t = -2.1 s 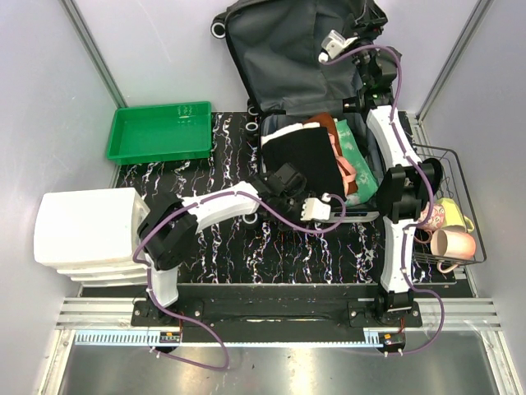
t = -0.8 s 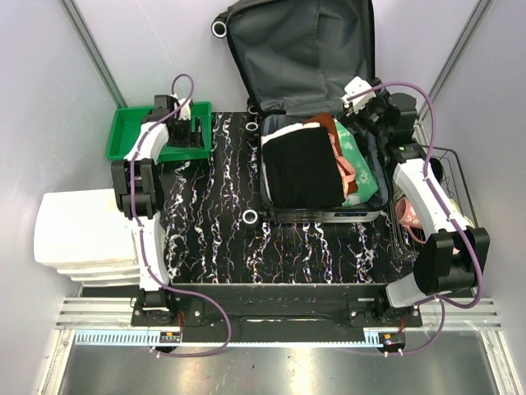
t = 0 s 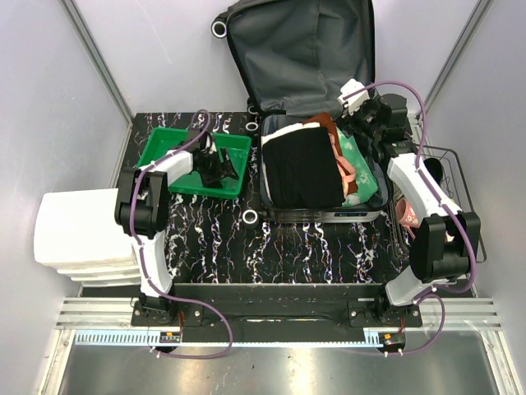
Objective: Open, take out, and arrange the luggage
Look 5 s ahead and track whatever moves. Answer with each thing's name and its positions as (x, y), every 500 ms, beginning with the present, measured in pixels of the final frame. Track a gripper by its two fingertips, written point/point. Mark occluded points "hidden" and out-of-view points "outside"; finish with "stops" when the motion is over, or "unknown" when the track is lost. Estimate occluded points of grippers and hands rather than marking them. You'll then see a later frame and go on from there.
black folded garment: (302, 169) (302, 169) (302, 169) (302, 169) (302, 170) (302, 177) (302, 180) (300, 172) (279, 159) (254, 150) (225, 154)
robot's left gripper: (221, 186)/(237, 179) (215, 162)/(234, 160) (237, 152)/(247, 167) (242, 160)/(253, 176) (249, 137)/(259, 155) (267, 130)/(272, 155) (287, 148)/(284, 176) (290, 154)/(290, 154) (273, 132)/(274, 133) (228, 133)/(229, 133) (204, 139)/(204, 139)
robot's right gripper: (339, 117)/(359, 98) (331, 127)/(350, 111) (317, 140)/(330, 131) (313, 140)/(326, 134) (318, 145)/(318, 145) (302, 159)/(302, 159) (300, 169)/(300, 169) (299, 173)/(304, 148) (324, 152)/(343, 130) (322, 158)/(340, 139) (322, 161)/(340, 143)

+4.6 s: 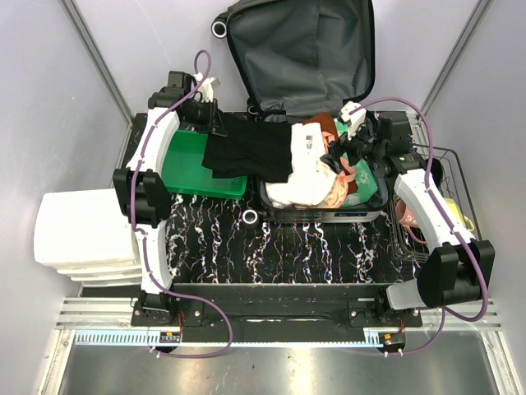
black folded garment: (247, 149) (216, 156) (205, 157) (198, 159) (197, 160) (198, 161) (199, 166) stops
robot's left gripper: (224, 134)/(225, 134) (199, 142)/(199, 142) (182, 143)/(183, 143) (156, 143)/(176, 151) (181, 135)/(193, 141) (180, 167)/(183, 168) (185, 183)/(193, 185) (203, 140)/(217, 146) (219, 140)/(232, 148) stops
robot's right gripper: (322, 158)/(340, 140) (322, 162)/(340, 144) (322, 163)/(340, 144) (322, 162)/(340, 144) (322, 163)/(339, 144) (322, 162)/(339, 144) (321, 164)/(339, 147) (311, 163)/(329, 154) (306, 150)/(326, 148) (298, 152)/(314, 149) (297, 154)/(317, 149)

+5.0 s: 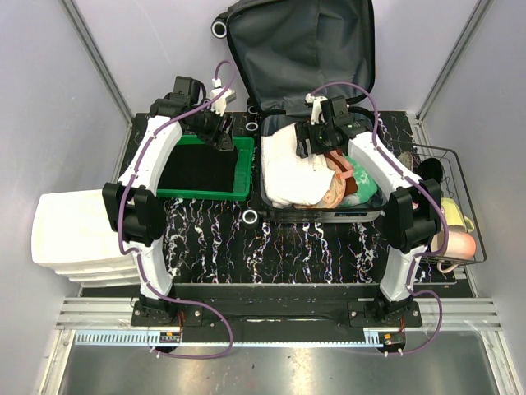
white folded towel: (293, 167) (293, 167) (293, 167) (297, 166) (300, 165) (298, 165) (297, 163) (301, 156) (305, 148) (306, 143) (293, 145)
robot's left gripper: (220, 139)/(233, 147) (220, 139)/(233, 147) (228, 138)/(240, 146) (255, 144)/(264, 155) (258, 152)/(267, 162) (232, 146)/(242, 152) (231, 151)/(242, 157) (231, 150)/(241, 156) (254, 152)/(263, 175) (258, 137)/(274, 153) (252, 156)/(262, 146)
robot's right gripper: (298, 154)/(318, 148) (298, 151)/(316, 147) (304, 151)/(305, 151) (324, 144)/(324, 144) (320, 148)/(336, 139) (287, 189)/(286, 173) (294, 207)/(289, 185) (291, 184)/(291, 184) (300, 153)/(300, 153) (295, 140)/(295, 140) (274, 135)/(274, 135)

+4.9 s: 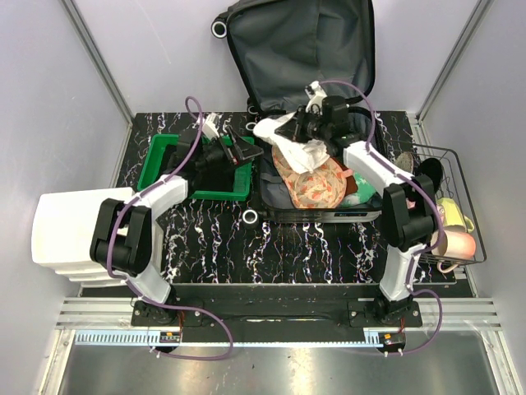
white folded towel: (294, 143) (282, 156) (281, 153) (284, 149) (285, 148) (286, 148) (285, 148) (268, 151) (237, 159) (206, 166) (192, 162)
robot's left gripper: (250, 159)/(261, 150) (257, 155)/(263, 142) (238, 151)/(245, 141) (239, 159)/(247, 147) (239, 159)/(247, 147) (254, 156)/(264, 143) (260, 152)/(264, 147) (240, 147)/(240, 147) (204, 151)/(204, 151) (170, 154)/(170, 154) (148, 138)/(167, 144)
robot's right gripper: (278, 133)/(278, 133) (257, 135)/(266, 137) (270, 162)/(285, 150) (266, 178)/(274, 163) (270, 163)/(270, 163) (269, 161)/(269, 161) (266, 164)/(271, 158) (282, 136)/(301, 118) (290, 145)/(309, 127) (290, 146)/(309, 128) (291, 149)/(310, 132)

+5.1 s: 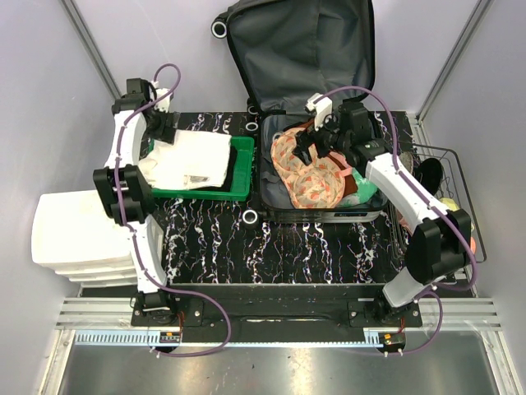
peach floral pouch: (308, 170) (308, 170) (306, 169) (295, 170) (287, 170) (294, 168) (298, 167) (293, 160) (273, 161) (270, 176) (268, 189)
robot's left gripper: (150, 136)/(173, 142) (175, 110)/(197, 121) (180, 119)/(201, 127) (198, 116)/(214, 129) (216, 142)/(224, 169) (264, 146)/(255, 175) (254, 144)/(250, 172) (227, 127)/(238, 148) (248, 127)/(247, 161) (251, 139)/(249, 173) (253, 156)/(250, 181)
robot's right gripper: (295, 152)/(314, 136) (306, 157)/(324, 146) (314, 164)/(321, 160) (303, 153)/(303, 153) (273, 183)/(276, 171) (306, 159)/(319, 153) (303, 168)/(318, 165) (300, 147)/(300, 147) (278, 161)/(278, 161) (281, 174)/(281, 174) (276, 178)/(276, 178)

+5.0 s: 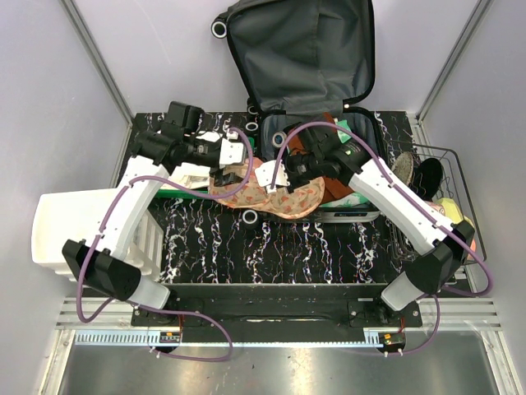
peach floral pouch: (267, 189) (264, 182) (217, 142) (201, 139) (200, 157) stops
brown towel: (321, 160) (321, 160) (321, 160) (321, 160) (321, 160) (321, 160) (321, 160) (321, 161) (321, 167) stops
robot's left gripper: (253, 153)/(250, 180) (252, 171)/(252, 171) (195, 112)/(195, 112) (193, 157)/(193, 157) (177, 146)/(172, 173) (164, 95)/(184, 119) (170, 96)/(192, 114) (196, 97)/(215, 119) (248, 112)/(258, 135) (293, 133)/(294, 159) (301, 143)/(301, 143)
robot's right gripper: (276, 179)/(276, 179) (276, 183)/(271, 164) (285, 173)/(290, 142) (283, 174)/(289, 144) (286, 174)/(293, 145) (320, 137)/(339, 128) (319, 127)/(334, 123) (322, 131)/(324, 130) (316, 138)/(316, 138) (309, 153)/(309, 153) (310, 145)/(310, 145)

